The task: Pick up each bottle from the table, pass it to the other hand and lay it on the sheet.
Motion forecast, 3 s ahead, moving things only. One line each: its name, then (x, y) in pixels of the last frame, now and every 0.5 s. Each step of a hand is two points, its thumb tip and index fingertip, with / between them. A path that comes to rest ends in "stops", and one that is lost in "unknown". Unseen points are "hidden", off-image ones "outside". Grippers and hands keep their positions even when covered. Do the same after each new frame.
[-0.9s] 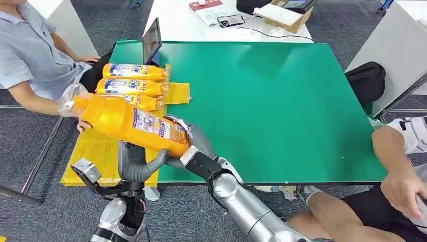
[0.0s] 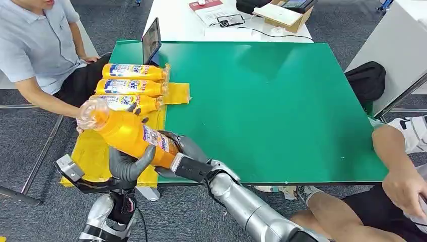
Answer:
orange detergent bottle: (131, 136) (137, 138) (140, 138) (137, 128) (133, 118) (137, 124) (144, 137)
left robot hand: (152, 148)/(135, 105) (158, 153)/(135, 116) (162, 155)/(135, 123) (153, 142)/(136, 111) (145, 129)/(137, 100) (150, 134)/(150, 109) (159, 148)/(162, 125)
right robot hand: (156, 170)/(154, 130) (156, 171)/(152, 126) (159, 168)/(153, 117) (175, 146)/(170, 96) (191, 125)/(187, 74) (181, 148)/(163, 78) (167, 166)/(138, 93)
right hand of person in grey polo: (87, 62)/(98, 60) (86, 64)/(97, 63) (85, 66)/(96, 66) (84, 68)/(93, 68) stops
left hand of person in white shirt: (426, 195)/(424, 217) (411, 175)/(409, 194) (401, 158)/(399, 174) (410, 151)/(411, 166) (418, 144)/(422, 158) (422, 145)/(426, 162) (423, 148)/(426, 169)

